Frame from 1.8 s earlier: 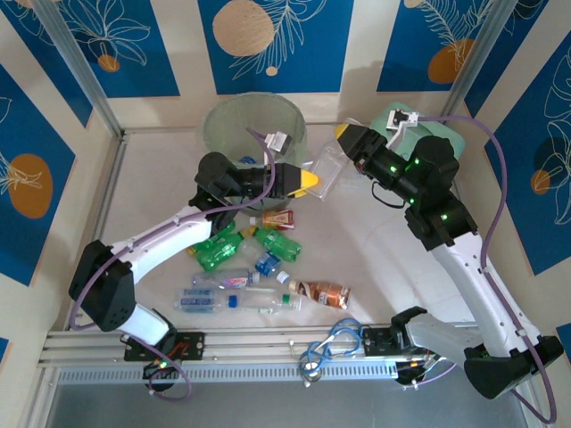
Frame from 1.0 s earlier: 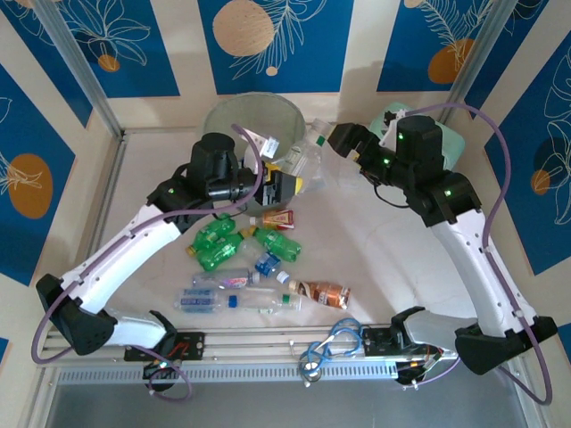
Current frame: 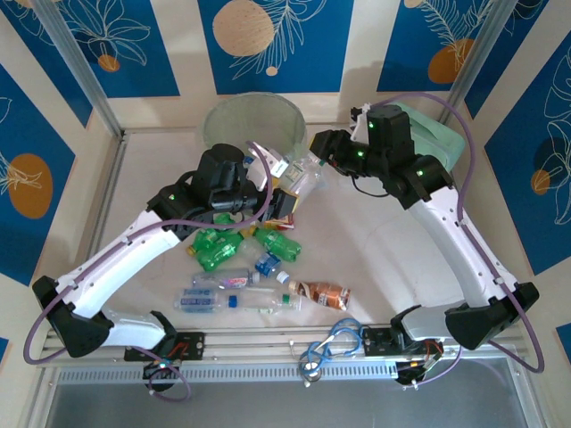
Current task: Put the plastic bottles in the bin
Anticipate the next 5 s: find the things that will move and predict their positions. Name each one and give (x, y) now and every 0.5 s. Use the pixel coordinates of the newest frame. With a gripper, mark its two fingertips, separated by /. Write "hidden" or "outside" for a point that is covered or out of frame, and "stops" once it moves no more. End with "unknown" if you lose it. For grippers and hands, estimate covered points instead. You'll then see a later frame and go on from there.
clear bottle with green band: (301, 180) (301, 181) (302, 179) (291, 150) (264, 113) (260, 135) (255, 157) stops
brown Nescafe bottle: (321, 292) (321, 292) (321, 292) (321, 292) (321, 292) (321, 292) (321, 292) (322, 293) (330, 294) (344, 294) (351, 293)
robot's left gripper: (284, 186)/(297, 198) (281, 189)/(299, 208) (284, 192)/(298, 205) (272, 173)/(288, 183) (249, 139)/(267, 142) (237, 141)/(260, 143) (226, 130)/(256, 132) (219, 166)/(243, 162) (220, 162)/(241, 157) (217, 164)/(238, 158) (215, 166)/(234, 158)
robot's right gripper: (313, 145)/(322, 152) (315, 142)/(324, 149) (315, 143)/(323, 150) (344, 134)/(366, 154) (348, 183)/(371, 203) (339, 210)/(365, 227) (321, 241)/(352, 249) (310, 277)/(343, 272) (316, 294)/(348, 284) (337, 284)/(371, 287) (342, 287)/(369, 290)

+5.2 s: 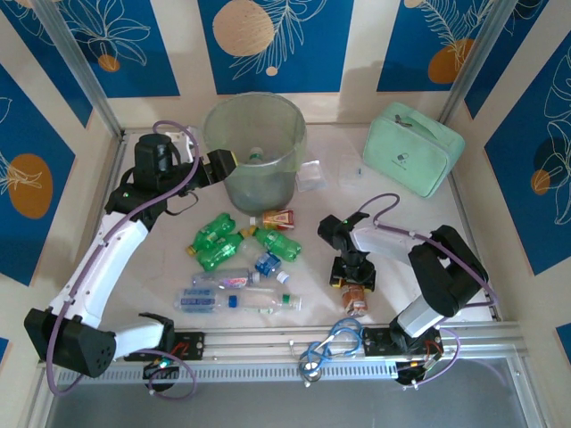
brown Nescafe bottle: (353, 293) (352, 252) (343, 200) (323, 133) (319, 125) (317, 125) (317, 128) (281, 111) (259, 112) (251, 128) (244, 146)
robot's left gripper: (214, 167)/(233, 159) (213, 166)/(232, 158) (236, 151)/(244, 141) (286, 153)/(280, 145) (303, 154)/(294, 147) (304, 151)/(296, 146) (301, 151)/(296, 147) (262, 129)/(265, 128) (242, 140)/(256, 142) (229, 134)/(248, 135) (219, 135)/(249, 136)
robot's right gripper: (345, 286)/(367, 289) (352, 265)/(370, 272) (336, 177)/(348, 189) (320, 120)/(323, 131) (315, 110)/(315, 121) (313, 110)/(313, 121) (313, 111)/(317, 131) (366, 130)/(379, 151) (369, 169)/(385, 193) (363, 175)/(379, 199) (360, 176)/(376, 199)

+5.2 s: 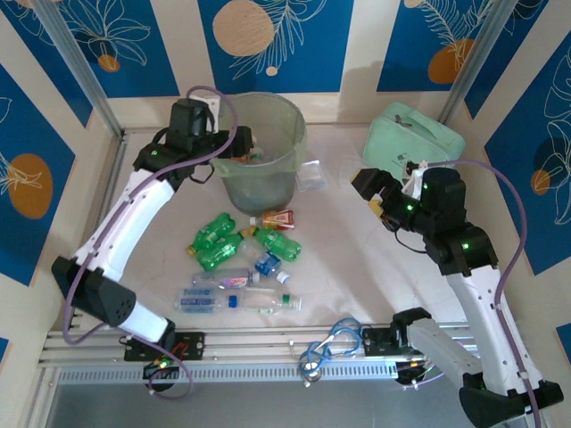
clear bottle with green band: (269, 300) (269, 300) (269, 300) (269, 300) (269, 301) (270, 303) (270, 271) (289, 210) (319, 164) (321, 154) (322, 151)
robot's left gripper: (212, 135)/(244, 135) (181, 166)/(215, 161) (189, 181)/(218, 173) (188, 183)/(216, 173) (172, 192)/(198, 177) (170, 196)/(195, 180) (170, 192)/(195, 176) (195, 165)/(214, 152) (273, 154)/(272, 151) (289, 159)/(278, 156) (296, 165)/(285, 161)
robot's right gripper: (354, 179)/(371, 201) (308, 213)/(333, 224) (271, 293)/(298, 283) (252, 304)/(274, 280) (248, 307)/(265, 281) (251, 305)/(264, 285) (249, 283)/(263, 265) (286, 205)/(306, 199) (333, 148)/(344, 152) (336, 126)/(341, 132) (331, 129)/(336, 136)

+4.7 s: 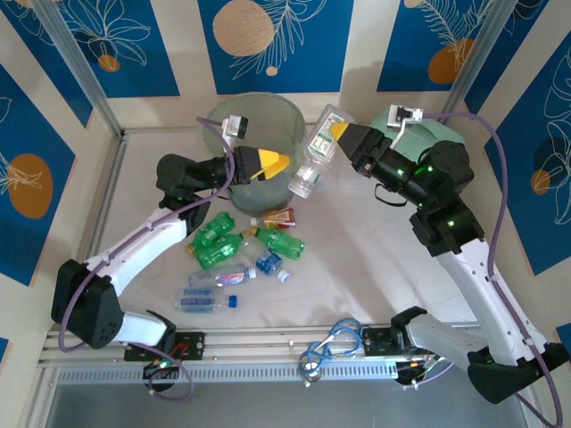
clear bottle with green band: (321, 150) (323, 152) (319, 147) (316, 146) (284, 131) (251, 118) (248, 124) (248, 141) stops
robot's left gripper: (289, 160)/(278, 157) (305, 173)/(293, 170) (316, 184)/(307, 182) (314, 185)/(312, 185) (270, 161)/(280, 165) (234, 152)/(246, 155) (233, 140)/(248, 144) (220, 138)/(247, 143) (170, 178)/(198, 174) (180, 201)/(204, 194) (185, 193)/(208, 185)
robot's right gripper: (333, 126)/(337, 133) (332, 127)/(337, 134) (328, 123)/(332, 131) (326, 124)/(333, 135) (356, 125)/(374, 148) (354, 161)/(373, 185) (356, 172)/(375, 196) (355, 177)/(374, 200) (319, 206)/(343, 223) (263, 262)/(285, 258) (258, 264)/(280, 255)

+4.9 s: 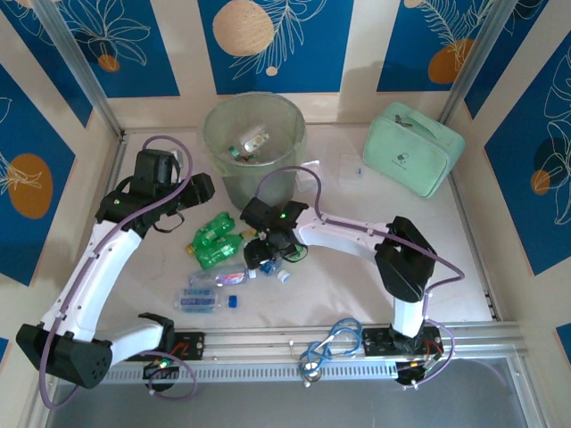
blue-label bottle with white cap: (264, 259) (261, 259) (260, 261) (257, 244) (267, 204) (299, 178) (332, 152) (334, 147) (328, 147) (323, 147) (289, 130)
robot's left gripper: (184, 193)/(207, 185) (188, 190)/(210, 182) (189, 191)/(211, 182) (187, 185)/(210, 176) (210, 151)/(227, 144) (293, 179)/(301, 181) (312, 190)/(316, 193) (321, 188)/(322, 188) (320, 184)/(321, 185) (314, 182)/(316, 184) (292, 172)/(298, 174)
robot's right gripper: (256, 262)/(280, 254) (257, 268)/(278, 257) (260, 270)/(278, 259) (254, 266)/(271, 256) (279, 201)/(298, 197) (328, 167)/(340, 175) (328, 156)/(335, 166) (325, 153)/(329, 164) (320, 156)/(324, 167) (317, 157)/(324, 170) (350, 145)/(368, 167)

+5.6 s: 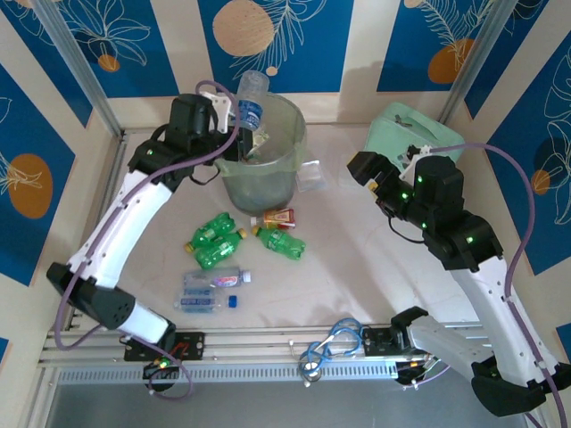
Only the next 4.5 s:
blue-label bottle with white cap: (249, 109) (242, 123) (235, 138) (234, 144) (234, 148) stops
robot's left gripper: (240, 136)/(249, 137) (239, 139)/(248, 140) (231, 144)/(249, 147) (217, 139)/(242, 141) (197, 164)/(220, 162) (203, 169)/(224, 166) (203, 171)/(223, 166) (202, 171)/(222, 166) (201, 172)/(221, 166) (209, 170)/(228, 164)
robot's right gripper: (352, 161)/(372, 183) (356, 171)/(376, 193) (357, 172)/(377, 195) (334, 183)/(357, 198) (291, 226)/(319, 230) (277, 242)/(306, 236) (271, 251)/(298, 239) (274, 257)/(296, 246) (275, 256)/(292, 248) (274, 244)/(291, 235)

